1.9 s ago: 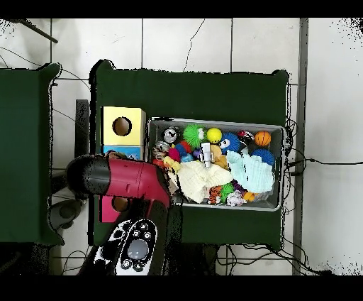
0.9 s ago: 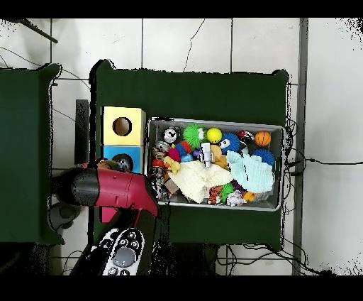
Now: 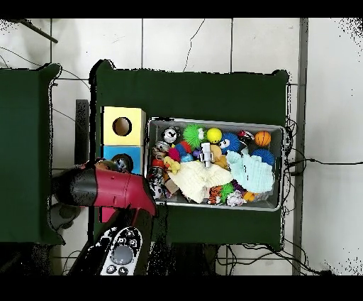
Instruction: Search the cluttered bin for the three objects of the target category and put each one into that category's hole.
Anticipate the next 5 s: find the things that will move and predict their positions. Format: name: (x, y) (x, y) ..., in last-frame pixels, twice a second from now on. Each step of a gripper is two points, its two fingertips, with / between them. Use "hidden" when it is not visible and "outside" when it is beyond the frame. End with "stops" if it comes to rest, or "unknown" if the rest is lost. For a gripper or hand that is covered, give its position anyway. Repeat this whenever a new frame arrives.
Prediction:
gripper: (114, 163)/(125, 168) (115, 163)/(125, 168) (119, 163)/(129, 168) (120, 165)/(131, 171) (116, 157)/(127, 163) (112, 143)/(124, 149) (113, 141)/(125, 147) (116, 147)/(127, 153) (122, 156)/(133, 162) (127, 162)/(138, 168) (125, 169)/(136, 175)

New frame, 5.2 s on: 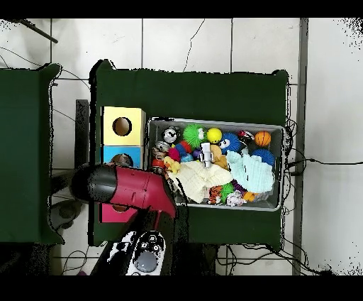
gripper: (124, 171)/(134, 177) (118, 175)/(129, 180) (114, 175)/(125, 181) (111, 170)/(122, 175) (112, 164)/(123, 169) (123, 157)/(134, 163) (132, 151)/(142, 157) (132, 155)/(142, 161) (129, 162)/(139, 168) (126, 164)/(136, 170) (121, 166)/(131, 171)

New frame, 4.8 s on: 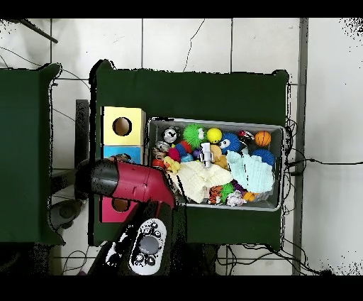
gripper: (124, 165)/(134, 170) (119, 166)/(130, 171) (118, 165)/(128, 171) (115, 163)/(125, 168) (117, 163)/(127, 168) (118, 163)/(125, 167) (118, 162)/(125, 166) (118, 161)/(127, 167) (118, 161)/(128, 167) (116, 160)/(127, 166) (112, 159)/(123, 165)

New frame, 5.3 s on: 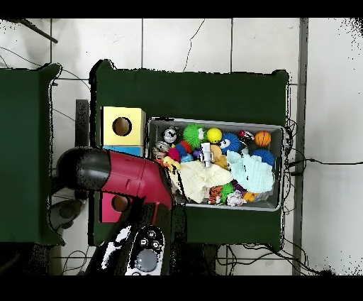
gripper: (110, 157)/(121, 164) (120, 153)/(131, 160) (130, 155)/(140, 161) (127, 158)/(138, 165) (122, 163)/(133, 169) (120, 164)/(131, 170) (122, 164)/(133, 170) (123, 165)/(130, 168) (120, 164)/(131, 170) (120, 165)/(132, 171) (125, 167)/(136, 173)

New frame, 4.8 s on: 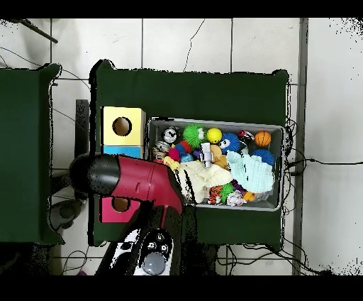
gripper: (123, 166)/(134, 172) (127, 166)/(137, 172) (124, 168)/(134, 173) (117, 173)/(128, 178) (115, 176)/(126, 181) (119, 178)/(129, 183) (117, 168)/(128, 174) (110, 155)/(122, 161) (109, 148)/(121, 155) (132, 139)/(144, 145) (156, 137)/(168, 144)

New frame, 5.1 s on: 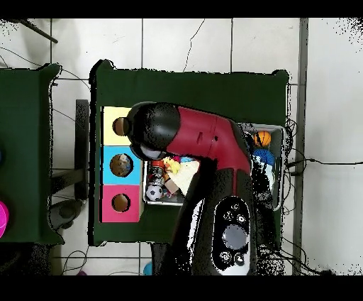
gripper: (158, 138)/(170, 145) (175, 141)/(186, 148) (191, 143)/(202, 151) (209, 142)/(219, 150) (231, 133)/(241, 141) (240, 126)/(250, 134) (237, 127)/(247, 135) (235, 137)/(245, 143) (236, 149)/(246, 154) (242, 156)/(252, 162) (243, 161)/(253, 166)

